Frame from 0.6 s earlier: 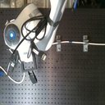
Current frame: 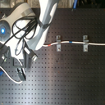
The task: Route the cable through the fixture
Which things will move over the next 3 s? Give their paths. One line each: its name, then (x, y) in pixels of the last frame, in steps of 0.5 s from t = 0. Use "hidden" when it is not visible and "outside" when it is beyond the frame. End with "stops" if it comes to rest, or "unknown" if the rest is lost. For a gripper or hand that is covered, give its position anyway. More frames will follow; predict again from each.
white cable with colored marks: (45, 46) (45, 46) (45, 46) (45, 47) (45, 49) (45, 50) (45, 50)

